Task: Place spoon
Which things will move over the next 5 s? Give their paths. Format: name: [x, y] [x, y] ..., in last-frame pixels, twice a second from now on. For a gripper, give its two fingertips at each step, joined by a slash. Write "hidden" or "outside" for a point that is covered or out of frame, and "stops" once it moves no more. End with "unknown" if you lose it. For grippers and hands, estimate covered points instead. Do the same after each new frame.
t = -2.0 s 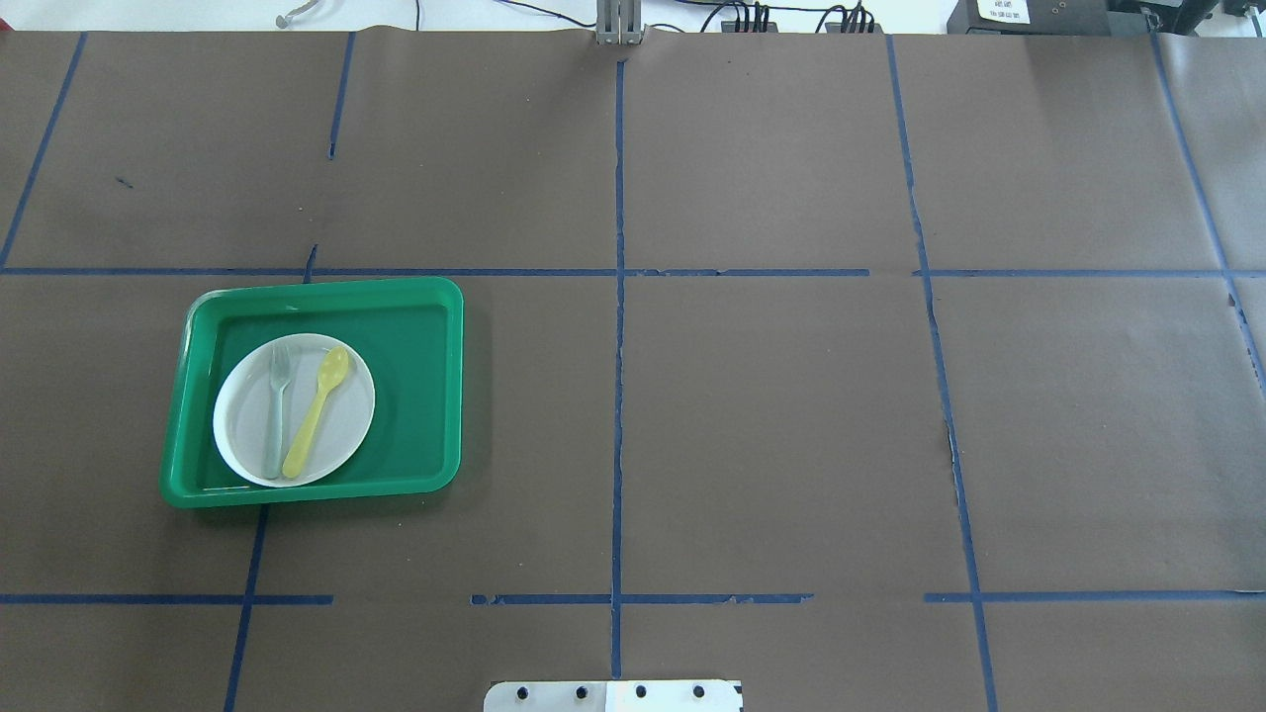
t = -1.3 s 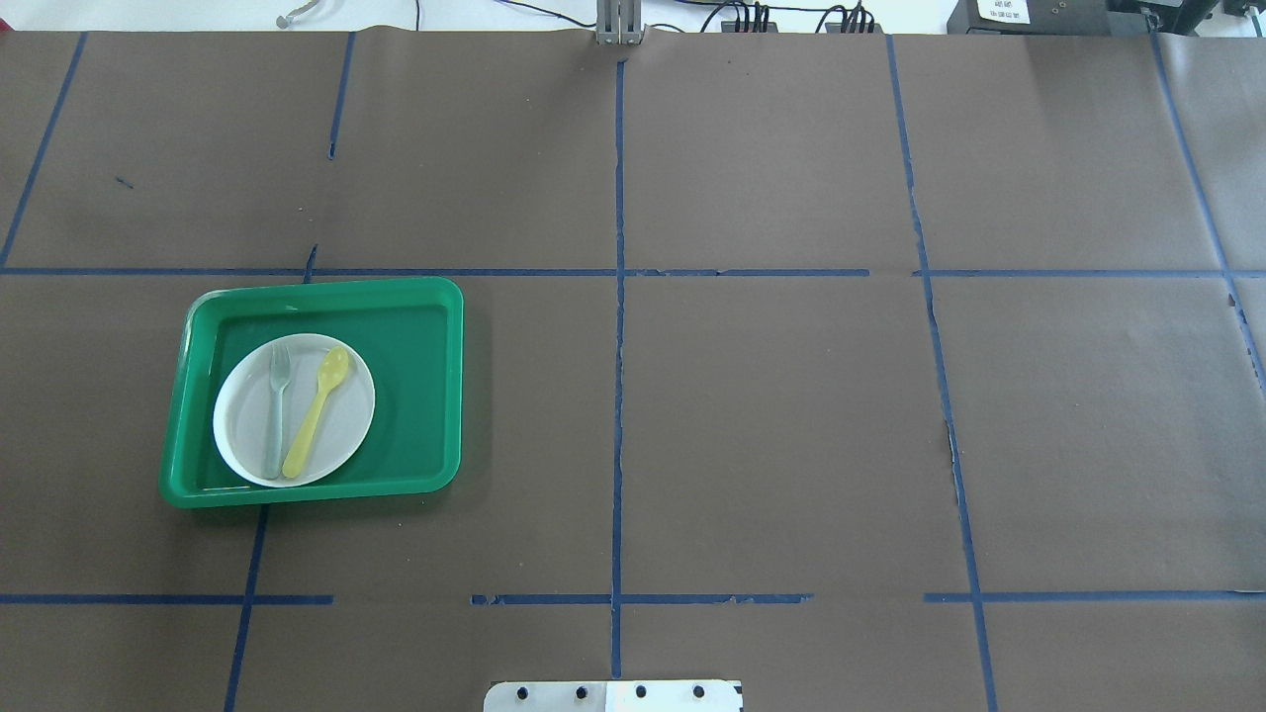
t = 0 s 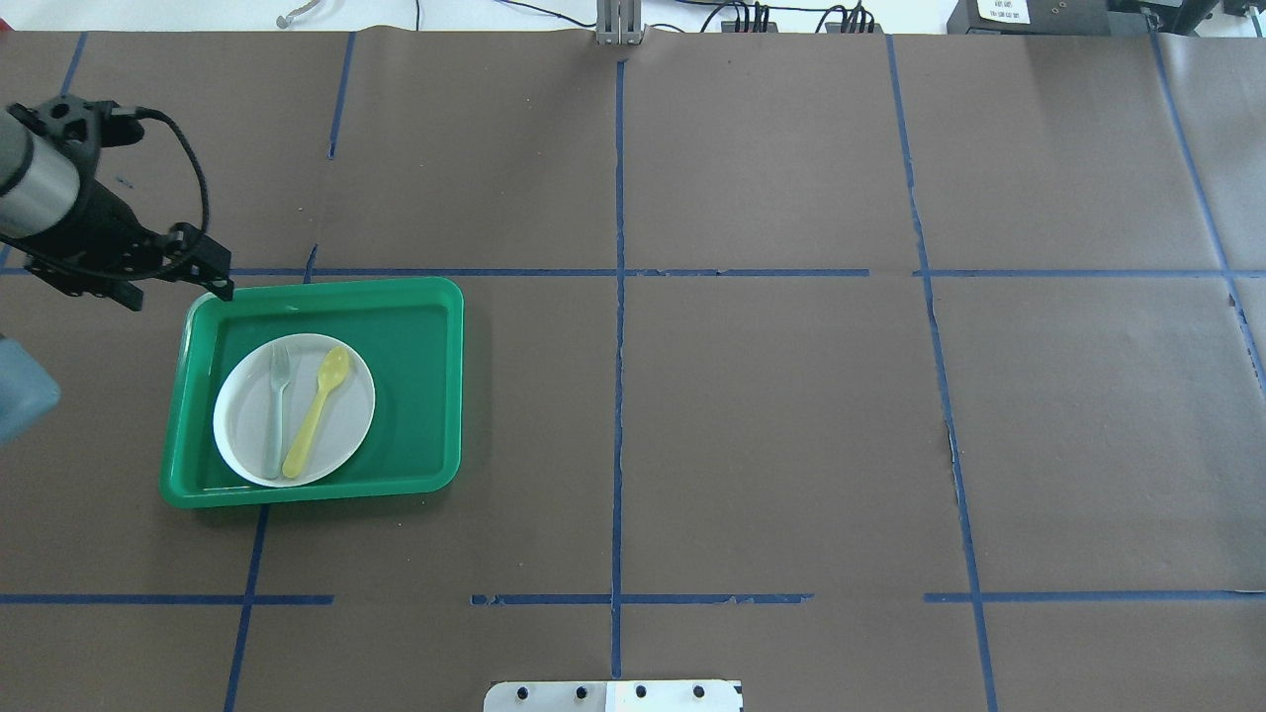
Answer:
yellow plastic spoon: [316, 409] [316, 409] [317, 410] [318, 410] [320, 411] [320, 410] [314, 397] [290, 356] [318, 348] [375, 359] [405, 393]
robot's left gripper: [138, 301]/[222, 294] [251, 358]/[327, 349] [277, 392]/[344, 385] [293, 409]/[347, 404] [302, 411]/[343, 408] [317, 410]/[329, 409] [311, 400]/[323, 399] [278, 353]/[291, 353] [322, 335]/[335, 334] [376, 356]/[389, 354] [400, 393]/[412, 391]

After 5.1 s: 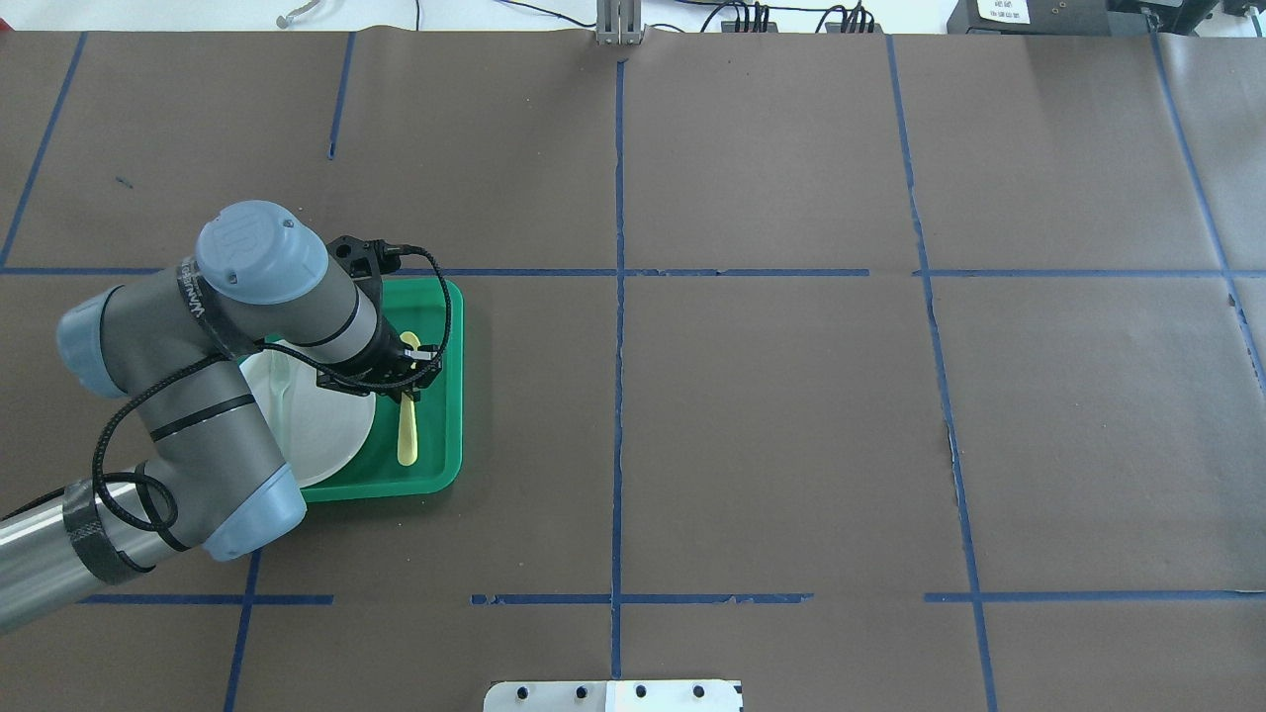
robot's left gripper: [401, 396]/[413, 394] [402, 406]/[414, 405] [399, 407]/[419, 405] [384, 385]/[421, 381] [315, 302]/[380, 299] [130, 174]/[220, 180] outside outside outside stops

